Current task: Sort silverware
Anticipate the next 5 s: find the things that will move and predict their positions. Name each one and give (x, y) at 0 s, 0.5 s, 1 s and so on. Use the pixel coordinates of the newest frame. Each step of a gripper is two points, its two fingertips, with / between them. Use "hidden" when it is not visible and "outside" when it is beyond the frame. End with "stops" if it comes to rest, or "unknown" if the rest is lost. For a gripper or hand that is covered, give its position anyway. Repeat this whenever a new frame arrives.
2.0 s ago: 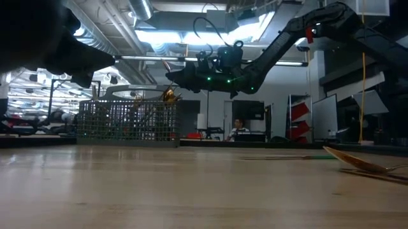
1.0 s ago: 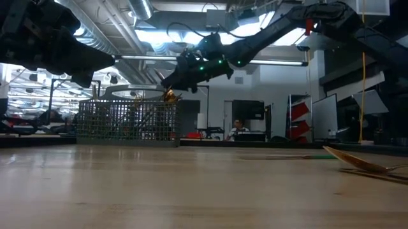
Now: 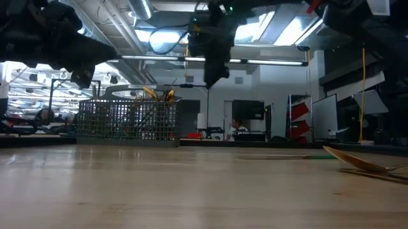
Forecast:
gold spoon with green handle: (386, 166) (386, 166) (386, 166) (386, 166) (386, 166) (386, 166) (387, 166) (390, 167) (393, 168) stops
robot's left gripper: (115, 55)/(114, 52) (141, 46)/(140, 43) (195, 56)/(195, 53) (270, 81)/(272, 77) (284, 122)/(295, 106) (310, 131)/(325, 112) (309, 142)/(325, 124) (328, 150)/(344, 131) (329, 150)/(346, 132) stops
robot's right gripper: (204, 81)/(206, 87) (229, 48)/(226, 54) (268, 21)/(265, 27) (352, 26)/(337, 31) outside/(380, 12) outside/(378, 6) outside/(378, 6) outside/(377, 6) outside/(390, 11) outside outside

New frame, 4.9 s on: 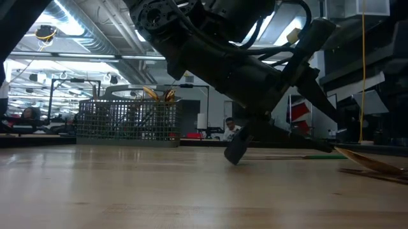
gold spoon with green handle: (395, 169) (397, 169) (393, 169) (324, 144) (254, 120) (199, 75) (192, 51) (203, 38) stops
robot's left gripper: (327, 152)/(345, 134) (331, 154)/(350, 136) (319, 129)/(337, 111) (239, 73)/(249, 65) (143, 41)/(148, 40) (105, 70)/(107, 69) (138, 82)/(142, 81) (172, 21)/(171, 14) outside (192, 3)/outside (192, 1)/outside
robot's right gripper: outside outside outside (317, 141)/(317, 141) (244, 125)/(244, 125) (183, 62)/(183, 62) (178, 36)/(178, 37) (193, 17)/(192, 18) (193, 17)/(192, 18) (193, 17)/(192, 17) (191, 20)/(190, 21)

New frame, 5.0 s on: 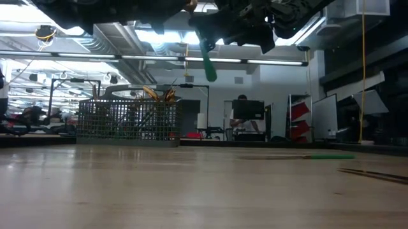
gold spoon with green handle: (202, 39) (201, 40) (199, 40) (190, 48) (176, 57) (166, 82) (167, 100) (168, 108) stops
robot's left gripper: (192, 1)/outside (191, 1)/(191, 0) (192, 2)/(192, 2) (189, 19)/(189, 19) (177, 36)/(177, 35) (170, 64)/(170, 64) (172, 86)/(173, 86) (170, 75)/(174, 73) (174, 55)/(176, 49) (179, 45)/(178, 38) (178, 38)/(176, 29)
robot's right gripper: (191, 20)/(190, 21) (189, 23)/(188, 23) (187, 32)/(184, 38) (214, 59)/(213, 64) (236, 88)/(234, 92) (238, 92)/(235, 96) (239, 88)/(235, 93) (258, 99)/(251, 102) (301, 108)/(290, 112) (309, 146)/(302, 144) (311, 158)/(303, 156)

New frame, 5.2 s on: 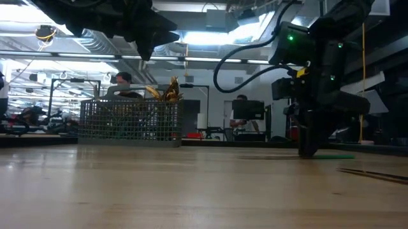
gold knife with green handle: (298, 157) (300, 157) (300, 157) (296, 157) (261, 128) (227, 100) (207, 79) (208, 71) (208, 70) (207, 69) (201, 67)
robot's left gripper: (178, 38)/(176, 29) (177, 41)/(175, 33) (176, 44)/(174, 36) (176, 44)/(174, 36) (177, 42)/(175, 34) (158, 21)/(157, 11) (149, 48)/(149, 39) (182, 58)/(184, 50) (194, 54)/(197, 45) (194, 48)/(197, 40) (193, 46)/(196, 40)
robot's right gripper: (308, 158)/(303, 156) (306, 166)/(302, 165) (307, 166)/(305, 166) (298, 160)/(296, 160) (271, 148)/(269, 148) (223, 111)/(222, 111) (201, 74)/(202, 75) (205, 71)/(207, 71) stops

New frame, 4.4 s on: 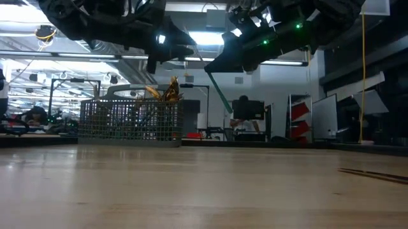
gold knife with green handle: (208, 70) (202, 67) (197, 65) (191, 62) (156, 56) (142, 68) (139, 96) (134, 106) stops
robot's left gripper: (193, 52)/(196, 44) (193, 46)/(196, 39) (196, 49)/(196, 48) (187, 37)/(187, 37) (145, 18)/(145, 18) (143, 46)/(143, 46) (149, 74)/(150, 74) (147, 61)/(152, 60) (142, 48)/(144, 40) (138, 37)/(134, 23) (146, 32)/(139, 15)
robot's right gripper: (205, 71)/(207, 71) (205, 71)/(207, 71) (205, 70)/(207, 70) (206, 65)/(208, 65) (223, 64)/(224, 64) (223, 65)/(223, 66) (232, 71)/(231, 73) (268, 50)/(264, 69) (337, 28)/(332, 57) outside outside

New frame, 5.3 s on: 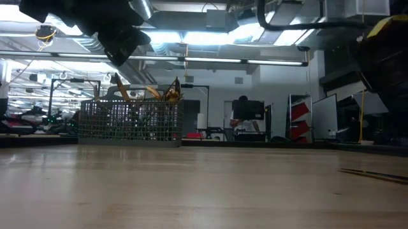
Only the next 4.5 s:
gold knife: (385, 176) (385, 176) (387, 176) (385, 177) (367, 179) (352, 180) (347, 179) stops
robot's left gripper: (149, 41)/(143, 25) (146, 38)/(137, 22) (143, 36)/(133, 19) (143, 36)/(133, 19) (143, 36)/(133, 19) (143, 36)/(133, 20) (143, 36)/(133, 20) (142, 37)/(132, 22) (141, 40)/(131, 25) (141, 40)/(130, 25)

